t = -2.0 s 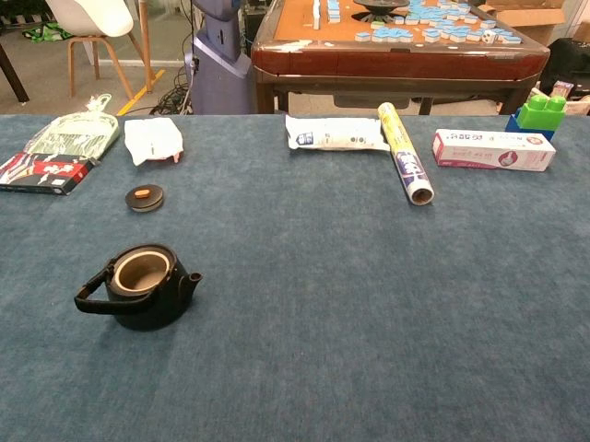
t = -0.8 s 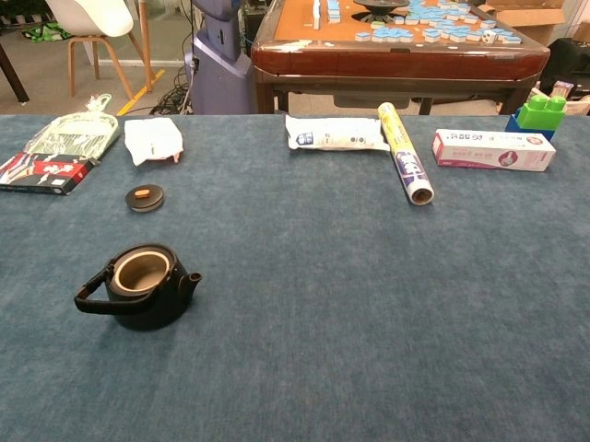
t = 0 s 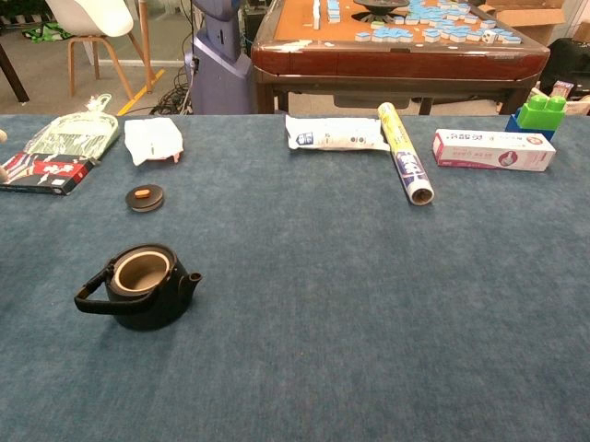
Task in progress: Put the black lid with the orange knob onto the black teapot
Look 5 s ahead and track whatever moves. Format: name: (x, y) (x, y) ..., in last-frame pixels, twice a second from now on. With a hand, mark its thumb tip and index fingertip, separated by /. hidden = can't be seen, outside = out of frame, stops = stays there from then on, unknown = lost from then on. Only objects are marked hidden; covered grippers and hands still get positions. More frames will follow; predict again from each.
left robot hand: (0, 230)/(7, 179) (13, 227)/(59, 191) (54, 207)/(98, 173) (86, 195)/(126, 166) (120, 189)/(156, 158) (148, 192)/(183, 162) (152, 191)/(184, 163) (144, 197)/(177, 168) (139, 201)/(171, 172) (134, 204)/(166, 177) (133, 204)/(164, 180)

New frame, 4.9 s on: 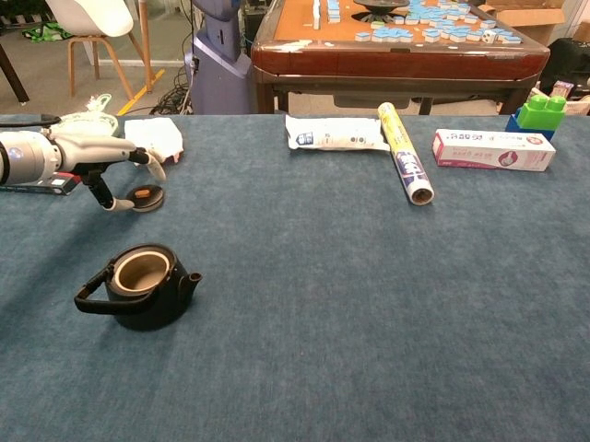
black lid with orange knob: (145, 198) (145, 198) (145, 198) (145, 198) (145, 198) (144, 200) (143, 201) (140, 202) (134, 202) (126, 194) (114, 190)
left robot hand: (133, 204)/(164, 180) (136, 204)/(165, 181) (134, 206)/(163, 185) (135, 208)/(164, 186) (132, 209)/(161, 186) (131, 210)/(160, 188) (131, 211)/(158, 188) (128, 212)/(155, 188) (121, 213)/(151, 189) (113, 206)/(144, 181) (100, 202)/(133, 176)
right robot hand: outside outside outside outside outside outside outside outside (588, 138)/(584, 89) (588, 141)/(577, 91) (588, 146)/(565, 96)

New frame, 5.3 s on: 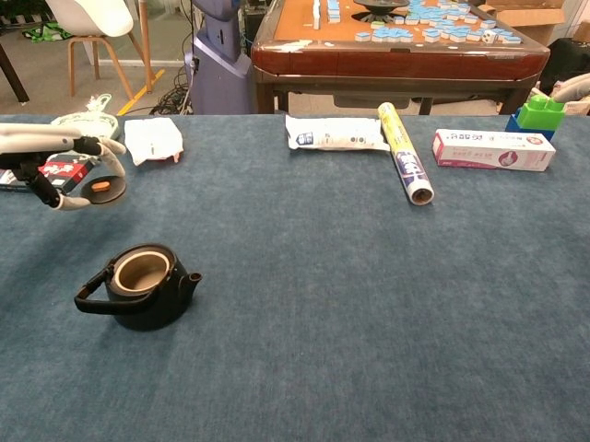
black lid with orange knob: (103, 191) (92, 198) (83, 209) (81, 218) (90, 235) (113, 248) (130, 250) (133, 254) (131, 256) (134, 262) (136, 265)
left robot hand: (89, 202)/(123, 176) (78, 211)/(112, 181) (69, 223)/(106, 192) (66, 235)/(105, 200) (75, 254)/(114, 215) (99, 269)/(135, 228) (117, 271)/(150, 231) (120, 275)/(153, 235) (118, 277)/(151, 236) (114, 280)/(150, 234) (110, 276)/(148, 222)
right robot hand: (588, 150)/(553, 100) (588, 156)/(548, 106) (588, 159)/(541, 109) (588, 158)/(538, 108) (588, 159)/(541, 110) (588, 160)/(557, 110) (588, 163)/(563, 113) (588, 147)/(569, 97) (588, 135)/(571, 85) stops

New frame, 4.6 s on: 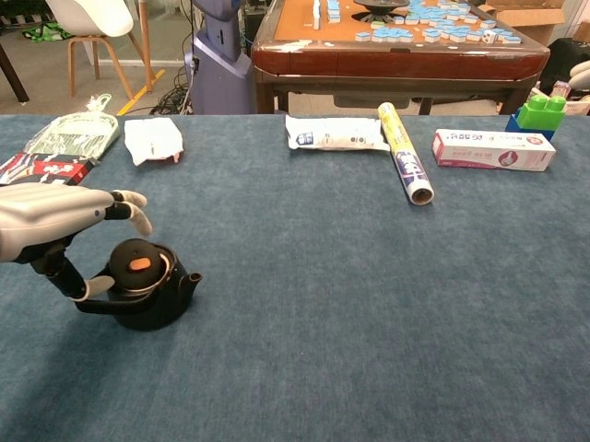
black lid with orange knob: (136, 264) (136, 265) (136, 265) (136, 265) (136, 265) (138, 266) (142, 267) (146, 268) stops
left robot hand: (113, 281)/(149, 233) (108, 274)/(147, 219) (89, 275)/(134, 220) (69, 282)/(117, 233) (67, 292)/(114, 246) (72, 295)/(117, 248) (77, 300)/(121, 252) (78, 309)/(122, 262) (78, 313)/(124, 264) (51, 270)/(102, 216) (0, 212)/(53, 152)
right robot hand: (588, 134)/(569, 85) (588, 136)/(567, 86) (588, 135)/(561, 85) (588, 134)/(555, 85) (588, 136)/(555, 87) (588, 139)/(565, 89) (588, 141)/(576, 91) (588, 138)/(583, 87) outside outside outside

